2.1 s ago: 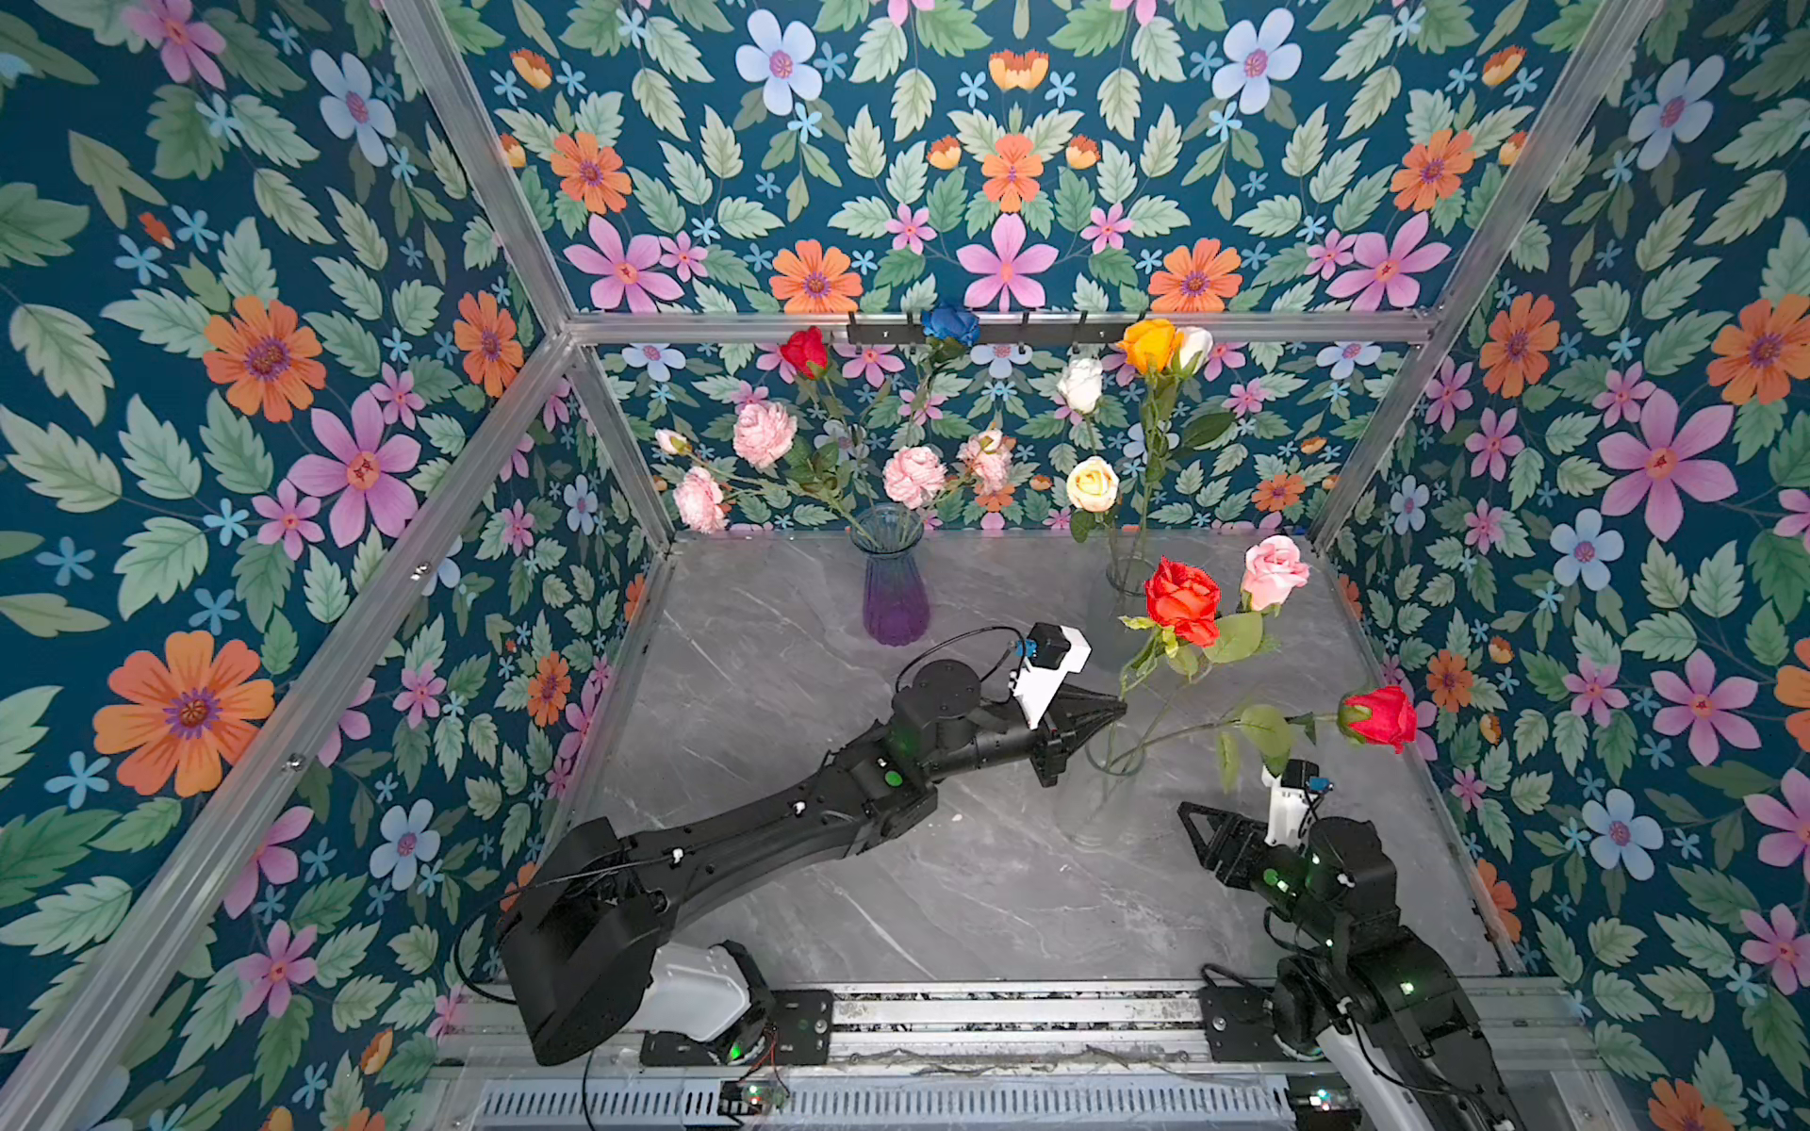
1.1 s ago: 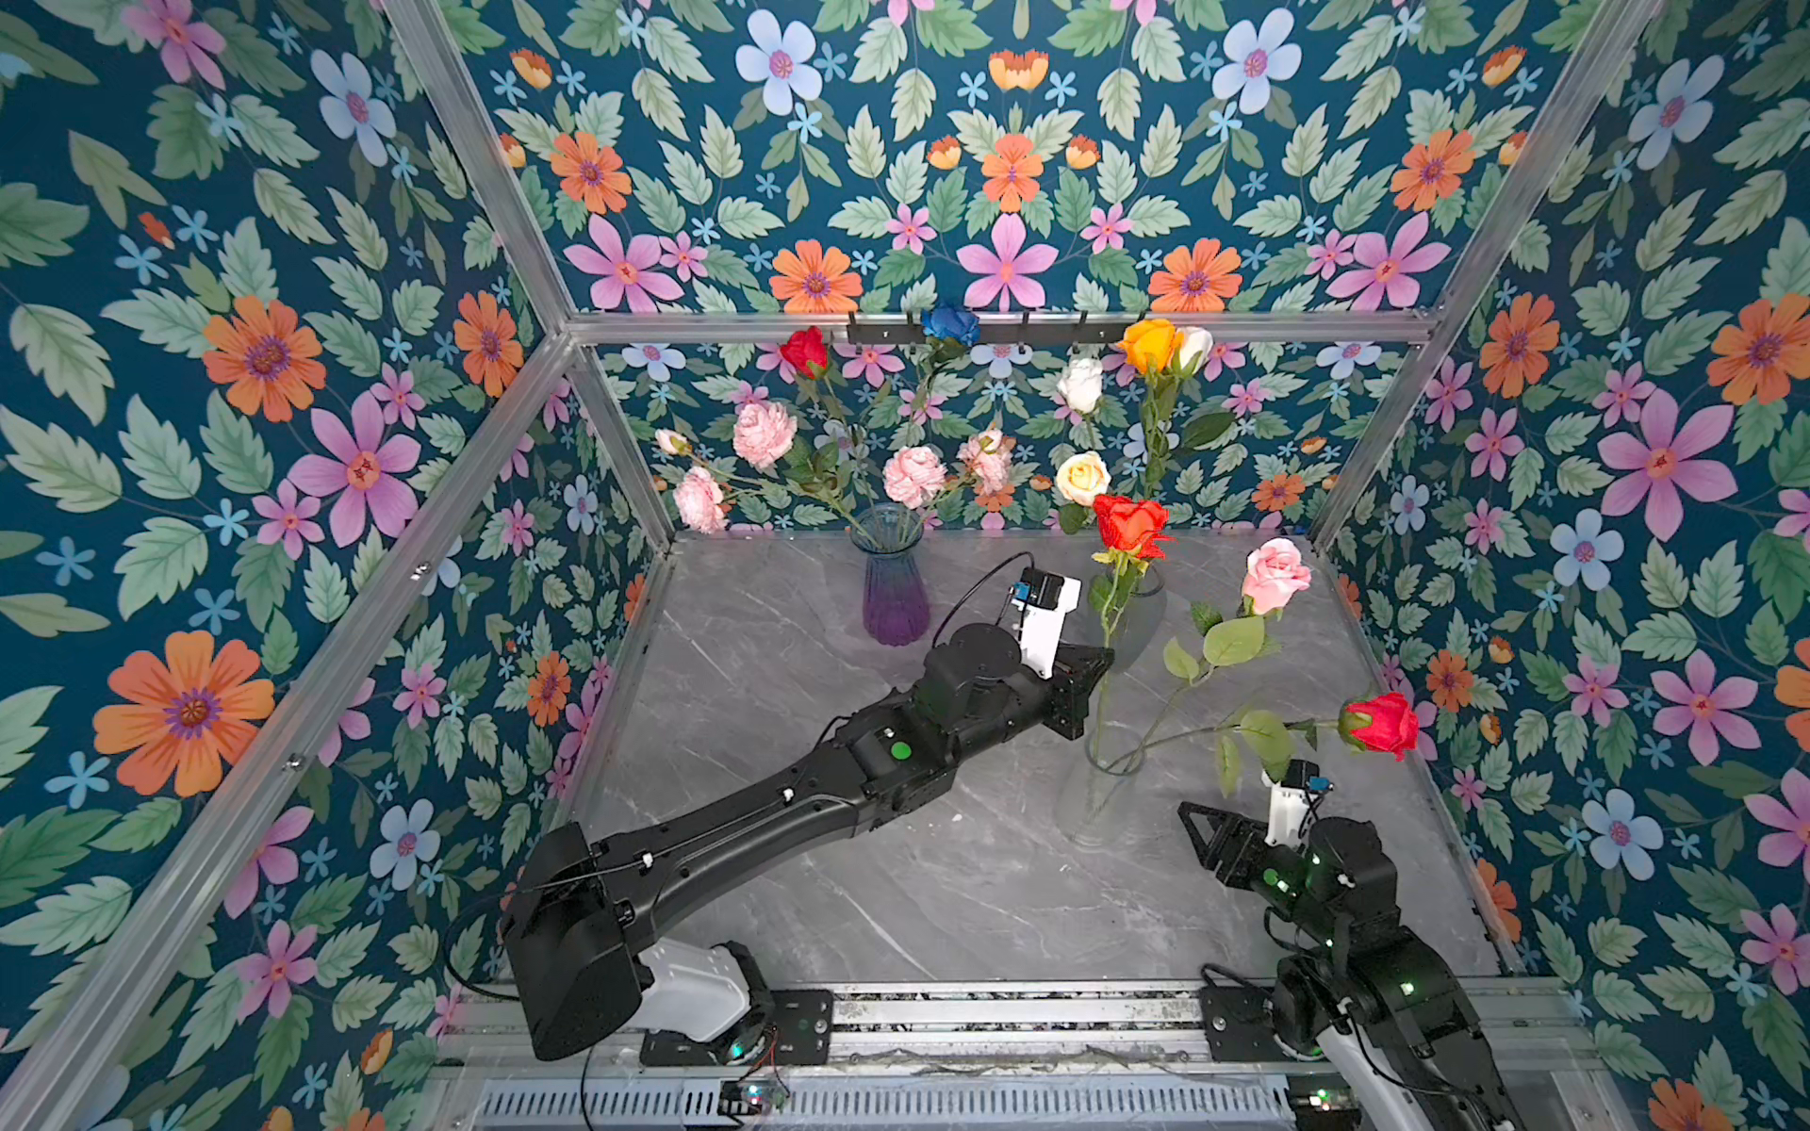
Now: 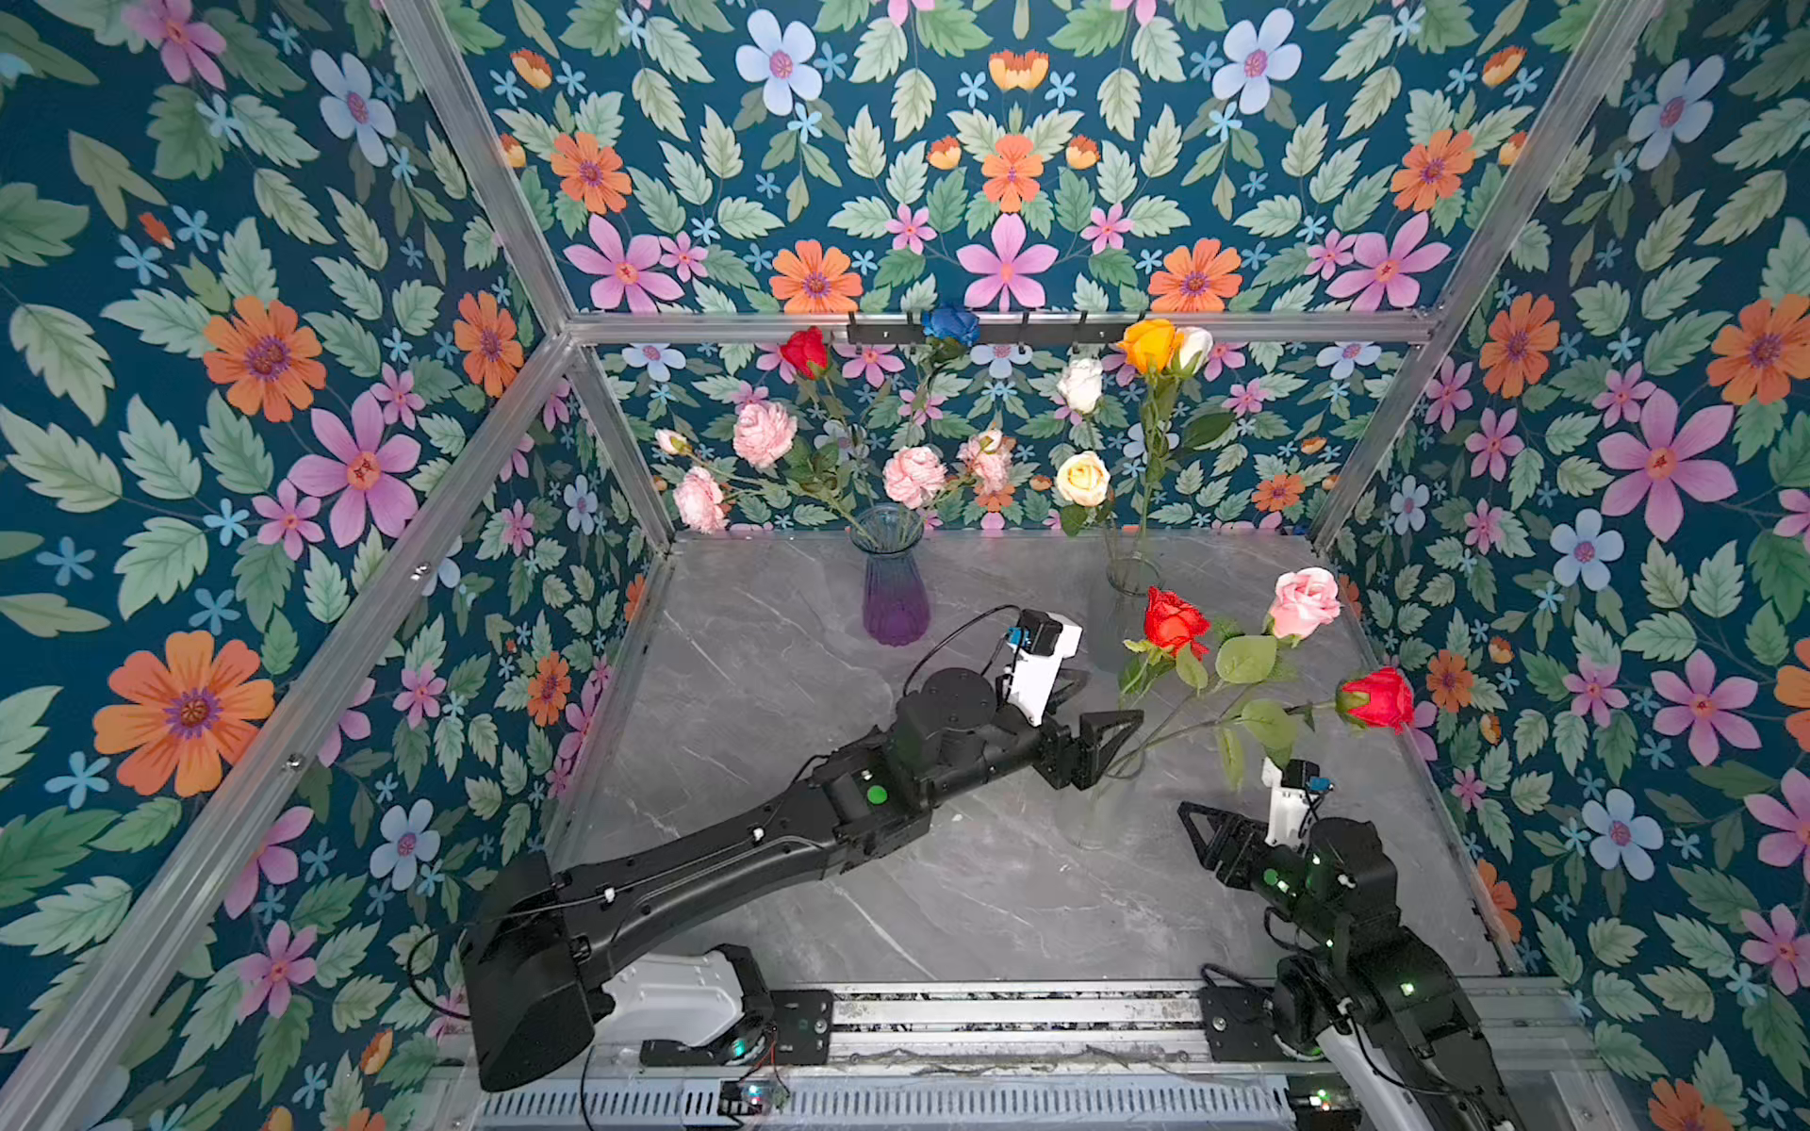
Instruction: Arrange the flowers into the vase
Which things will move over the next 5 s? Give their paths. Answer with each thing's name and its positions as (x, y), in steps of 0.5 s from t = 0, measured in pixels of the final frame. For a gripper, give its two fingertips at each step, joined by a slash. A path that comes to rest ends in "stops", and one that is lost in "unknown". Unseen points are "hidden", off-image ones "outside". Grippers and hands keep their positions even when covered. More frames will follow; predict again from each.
orange-red rose: (1151, 667) (1103, 650) (1095, 650) (1130, 645) (1193, 637) (1242, 618) (1278, 595) (1288, 585) stops
clear glass vase: (1097, 786) (1100, 789) (1102, 789) (1122, 784) (1153, 775) (1184, 755) (1211, 727) (1228, 717) stops
pink rose: (1244, 662) (1253, 679) (1261, 683) (1287, 696) (1325, 716) (1364, 703) (1394, 665) (1408, 652) stops
crimson rose: (1287, 718) (1287, 735) (1293, 739) (1316, 755) (1352, 779) (1381, 773) (1413, 732) (1421, 720) stops
robot's left gripper: (1090, 679)/(1140, 717) (1033, 784)/(1066, 835) (1066, 783)/(1096, 851) (1107, 759)/(1135, 820) (1149, 747)/(1173, 797) (1187, 719)/(1210, 763) (1215, 686)/(1239, 725) (1179, 694)/(1207, 746) (1096, 716)/(1122, 780) (1045, 723)/(1075, 794) (1037, 727)/(1067, 798)
robot's right gripper: (1181, 808)/(1208, 816) (1165, 820)/(1192, 823) (1152, 816)/(1181, 813) (1188, 816)/(1218, 830) (1208, 818)/(1239, 844) (1207, 838)/(1235, 867) (1212, 845)/(1242, 875) (1202, 846)/(1236, 878) (1204, 778)/(1252, 795) (1209, 754)/(1262, 772) (1208, 736)/(1261, 756)

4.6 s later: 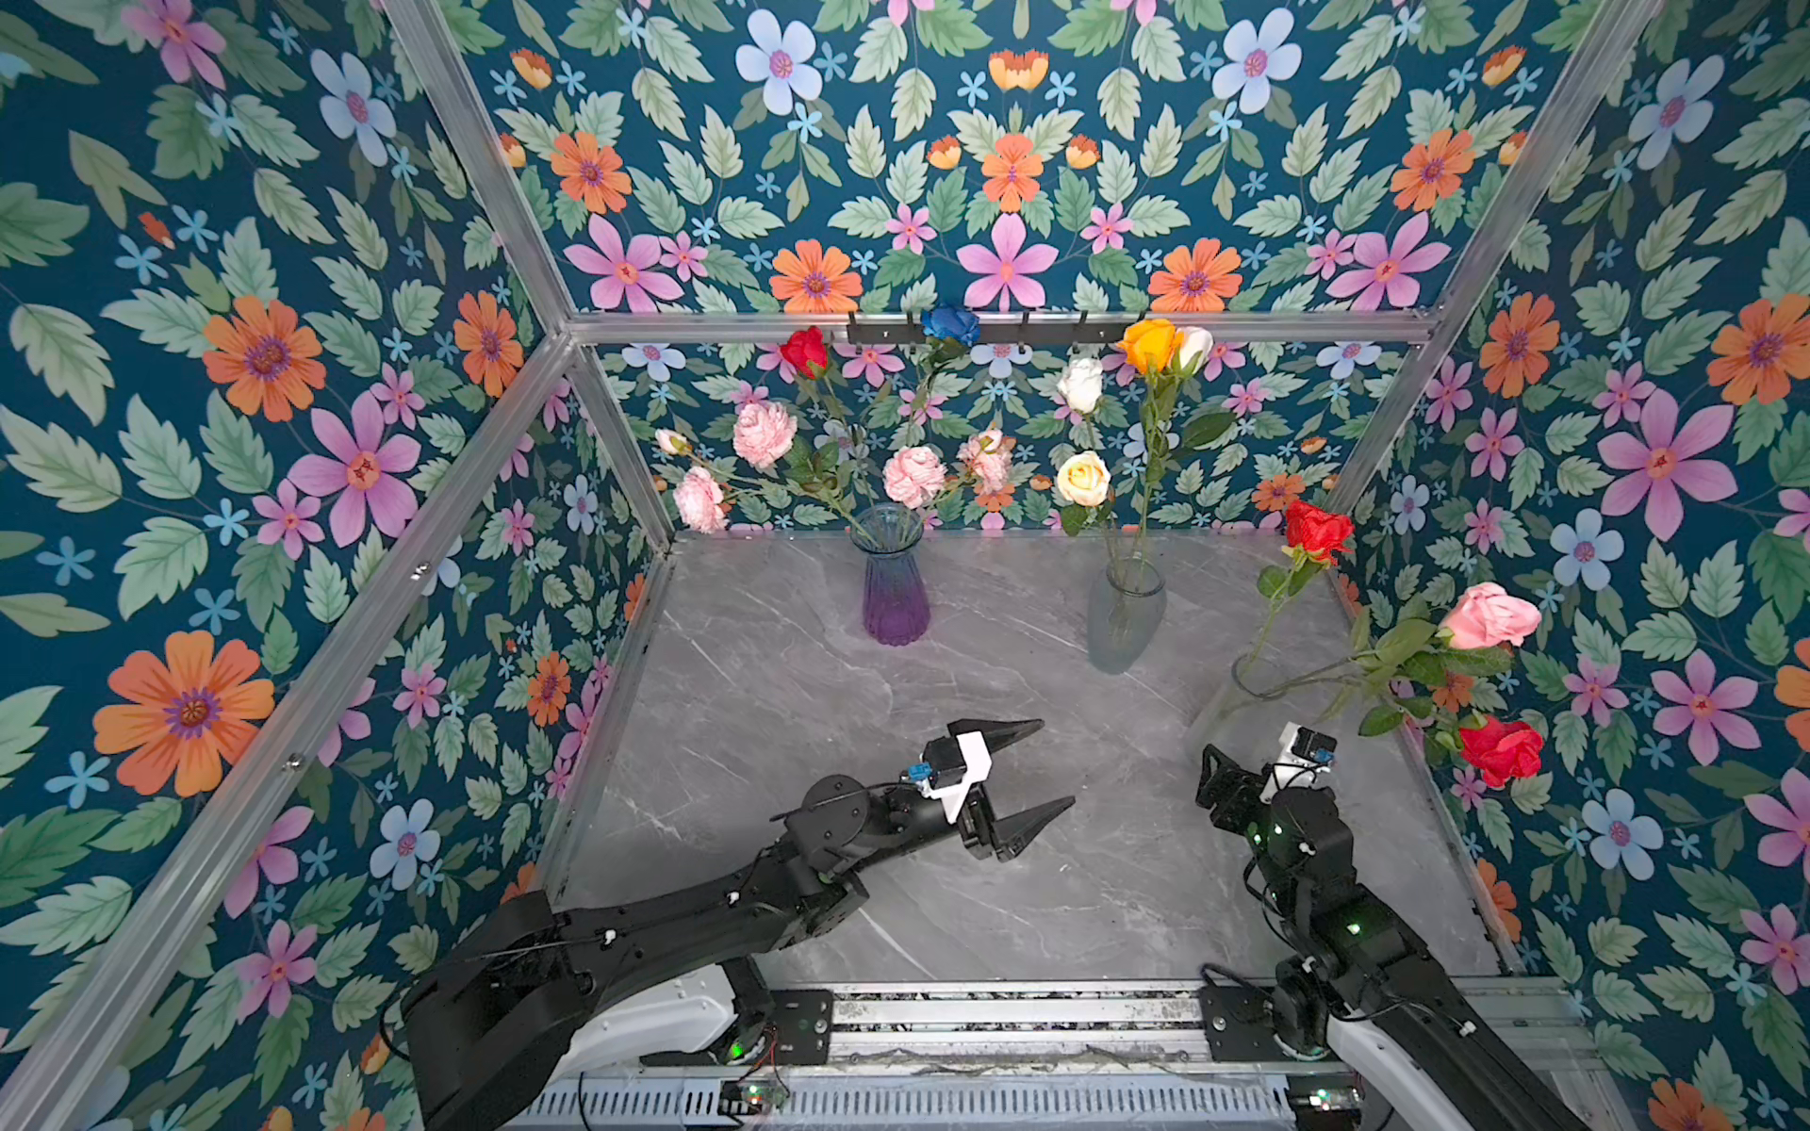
orange-red rose: (1287, 585) (1279, 574) (1272, 564) (1268, 548) (1271, 526) (1274, 504) stops
clear glass vase: (1230, 718) (1232, 709) (1235, 701) (1237, 684) (1240, 655) (1243, 625) stops
pink rose: (1408, 653) (1407, 639) (1406, 625) (1404, 604) (1399, 573) (1394, 541) stops
crimson rose: (1420, 721) (1424, 704) (1428, 686) (1427, 662) (1417, 628) (1407, 593) stops
robot's left gripper: (1042, 725)/(1072, 796) (1036, 727)/(1066, 799) (1038, 725)/(1068, 799) (1030, 727)/(1059, 804) (1017, 730)/(1047, 808) (1009, 732)/(1040, 810) (1011, 730)/(1041, 807) (994, 716)/(1033, 783) (869, 699)/(948, 729) (807, 709)/(885, 717) (755, 710)/(838, 704)
robot's right gripper: (1209, 751)/(1263, 769) (1209, 736)/(1261, 756) (1213, 717)/(1261, 742) (1207, 695)/(1254, 721) (1210, 661)/(1254, 689) (1220, 628)/(1260, 659) (1224, 608)/(1268, 637) (1222, 635)/(1275, 665) (1235, 714)/(1309, 731) (1228, 709)/(1302, 723) (1220, 685)/(1290, 697)

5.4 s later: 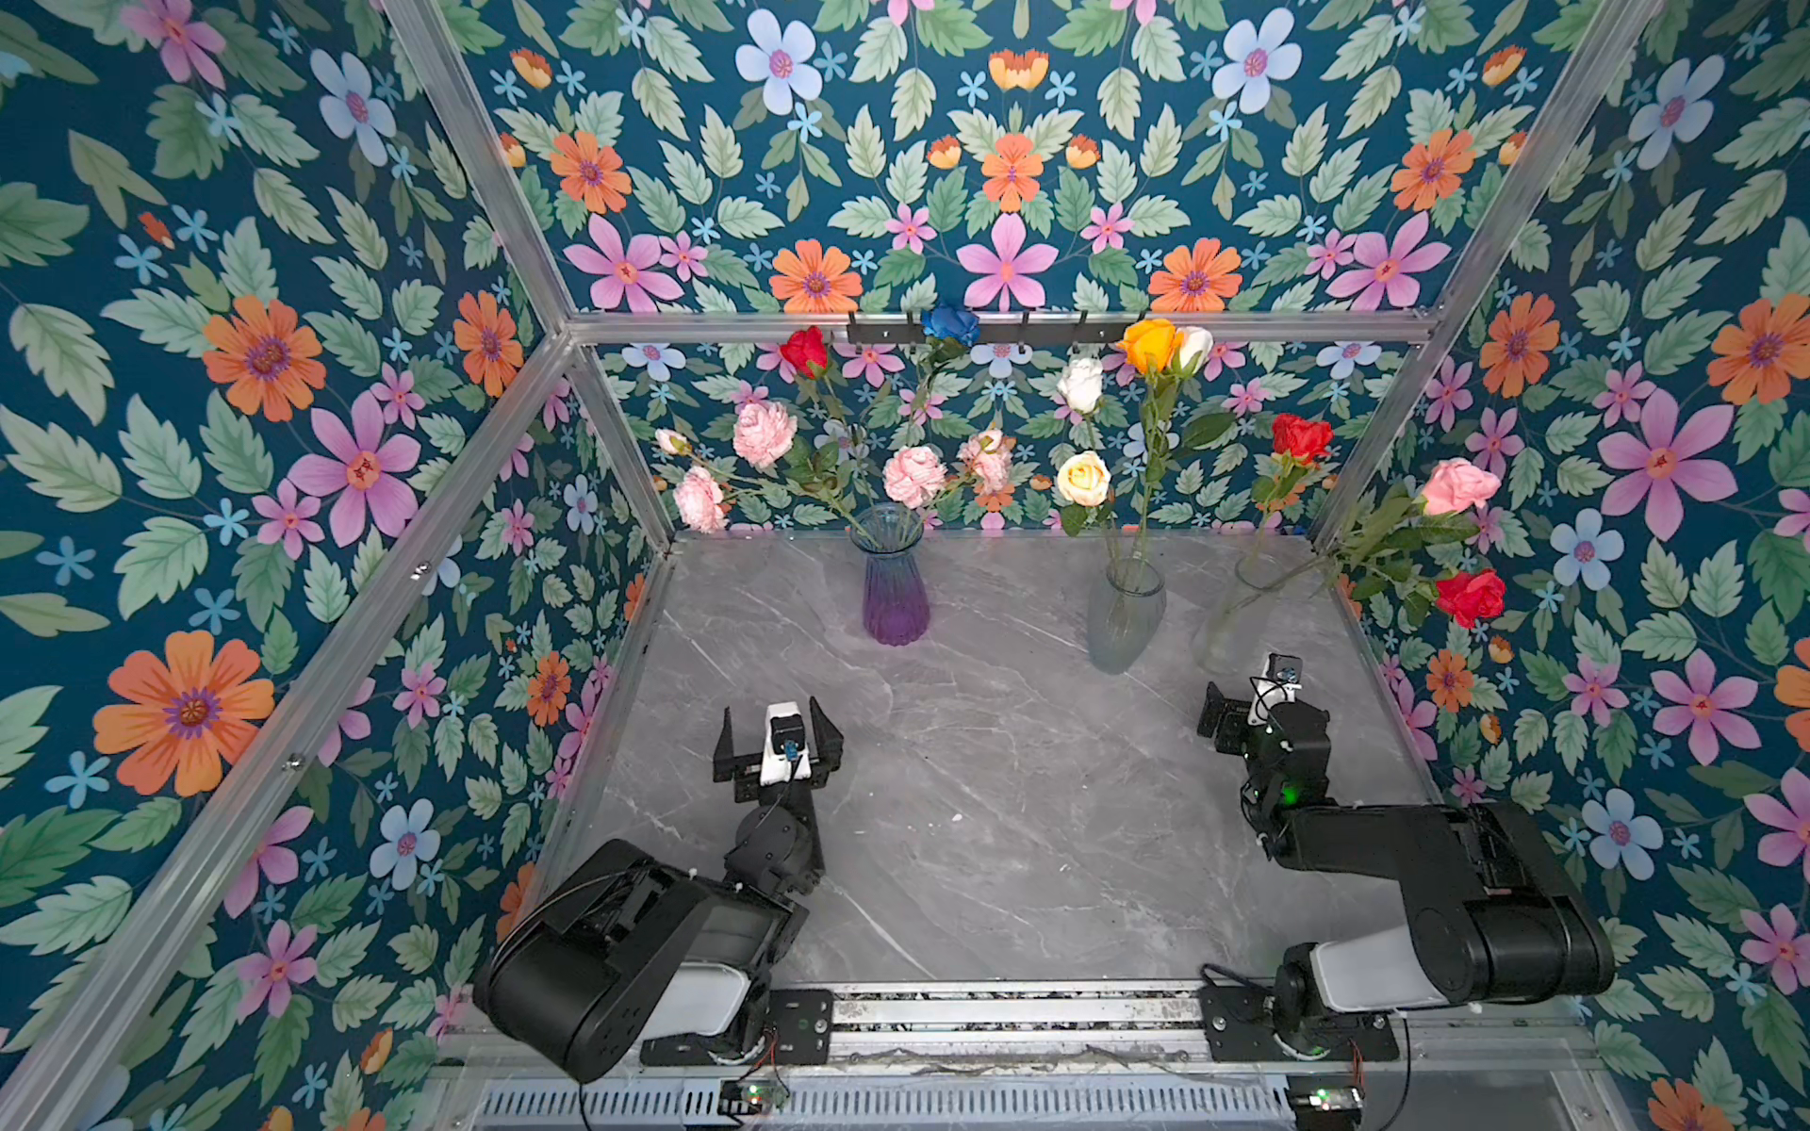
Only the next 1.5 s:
robot's left gripper: (727, 711)/(806, 701) (698, 712)/(763, 698) (696, 690)/(766, 674) (718, 681)/(787, 675)

